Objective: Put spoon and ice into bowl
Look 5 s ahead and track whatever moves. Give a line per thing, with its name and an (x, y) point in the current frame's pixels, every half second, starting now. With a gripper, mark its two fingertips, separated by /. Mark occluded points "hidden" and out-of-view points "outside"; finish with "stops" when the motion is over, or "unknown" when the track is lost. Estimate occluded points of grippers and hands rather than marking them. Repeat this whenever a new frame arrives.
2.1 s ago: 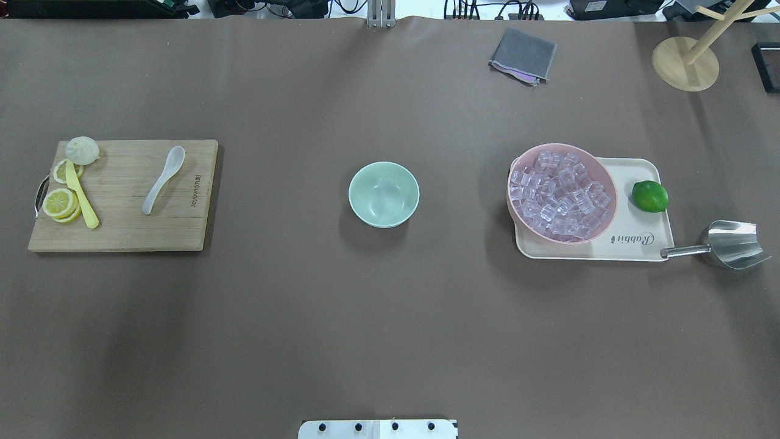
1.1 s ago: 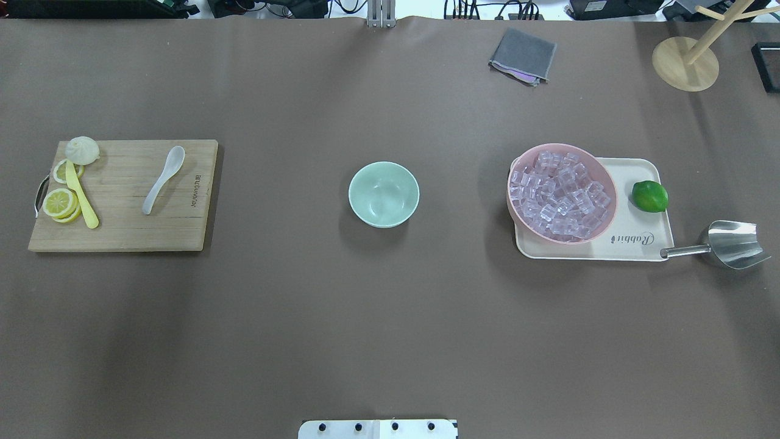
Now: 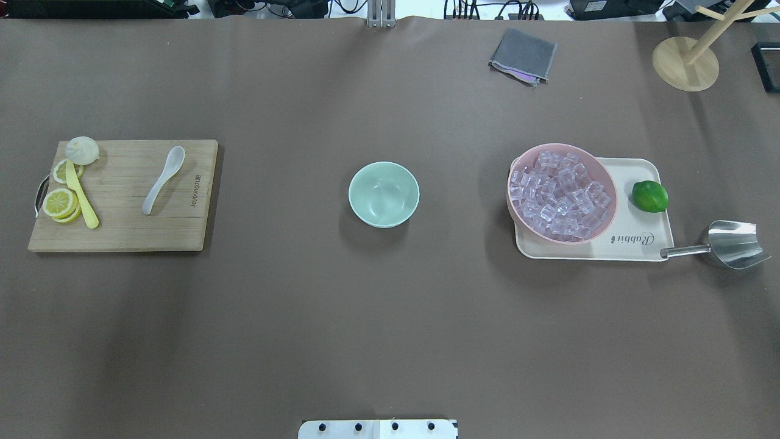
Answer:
white ceramic spoon: (165, 178) (165, 178) (165, 178) (165, 178) (165, 178) (165, 178) (165, 178) (165, 178) (165, 178) (168, 174) (186, 152)
robot's left gripper: outside outside outside outside outside (60, 101)/(103, 113) (140, 147)/(178, 161) (132, 170)/(167, 183) (144, 184)/(168, 193) (157, 191)/(170, 196) (159, 191)/(165, 193)
robot's right gripper: outside outside outside outside outside (754, 123)/outside (736, 114)/(776, 106) (725, 113)/(765, 106) (715, 117)/(754, 109) stops

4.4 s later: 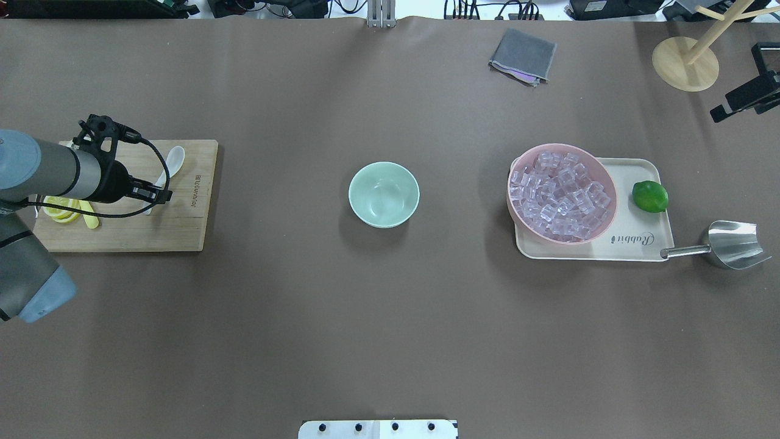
white ceramic spoon: (165, 178) (183, 155) (201, 133) (214, 119) (223, 113) (226, 116) stops
robot's left gripper: (155, 190)/(171, 196) (161, 194)/(167, 197) (178, 158)/(184, 160) (218, 131)/(225, 131) (220, 130)/(227, 129) (222, 134)/(228, 134) stops
robot's right gripper: (713, 118)/(753, 110) (713, 118)/(753, 110) (679, 107)/(721, 99) (594, 161)/(636, 147) (553, 189)/(588, 168) (541, 190)/(569, 163) (551, 200)/(574, 173) (544, 199)/(567, 174) (547, 199)/(571, 175) (548, 201)/(566, 183) (538, 210)/(557, 192)

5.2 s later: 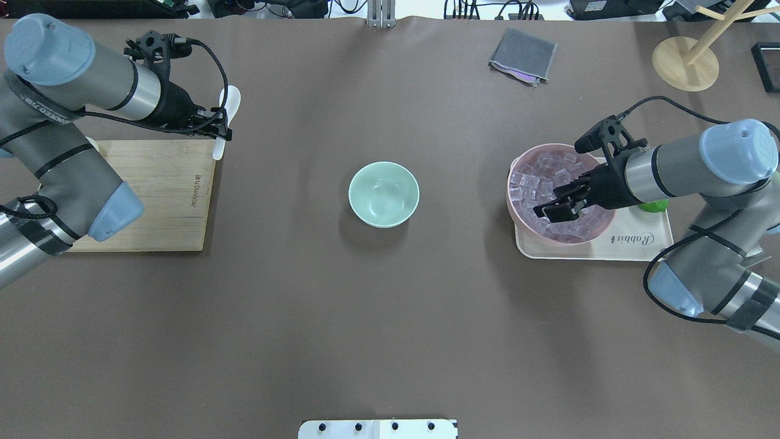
white ceramic spoon: (228, 119) (228, 119) (228, 119) (229, 118) (236, 117) (286, 129) (344, 166) (377, 191) (382, 203) (385, 213) (385, 213)
clear ice cube: (545, 218) (545, 219) (546, 219) (542, 213) (536, 204) (525, 174) (523, 157) (505, 153) (465, 157) (423, 162) (388, 178)
robot's left gripper: (223, 136)/(229, 136) (223, 136)/(229, 136) (223, 136)/(229, 136) (223, 136)/(230, 136) (229, 132)/(236, 131) (284, 142)/(291, 141) (351, 192)/(358, 191) (376, 203)/(385, 202) (332, 186)/(371, 183) (236, 132)/(286, 133) (195, 115)/(246, 116)
robot's right gripper: (537, 211)/(555, 194) (540, 212)/(554, 199) (541, 214)/(554, 201) (540, 210)/(547, 204) (528, 198)/(535, 193) (517, 168)/(527, 164) (517, 152)/(527, 147) (510, 145)/(520, 141) (480, 146)/(491, 143) (411, 158)/(422, 154) (380, 171)/(390, 167)

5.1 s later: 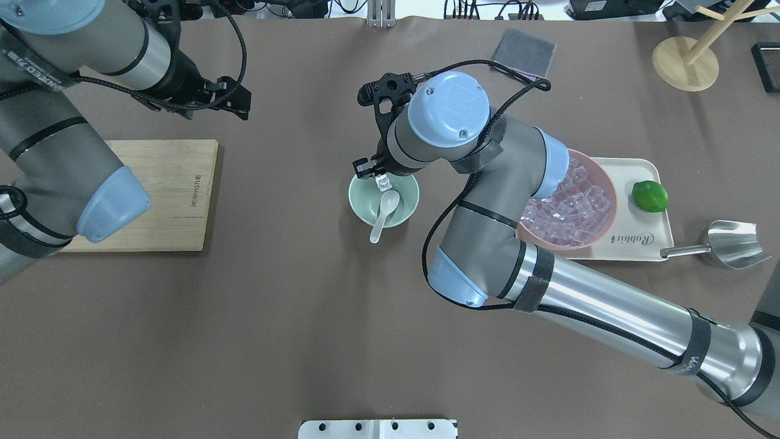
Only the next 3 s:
robot's left gripper: (194, 114)/(245, 115) (183, 109)/(234, 109) (78, 52)/(134, 49) outside outside outside outside
robot's right gripper: (378, 172)/(389, 168) (363, 171)/(408, 159) (505, 114)/(554, 104) (726, 102)/(778, 86) outside outside outside

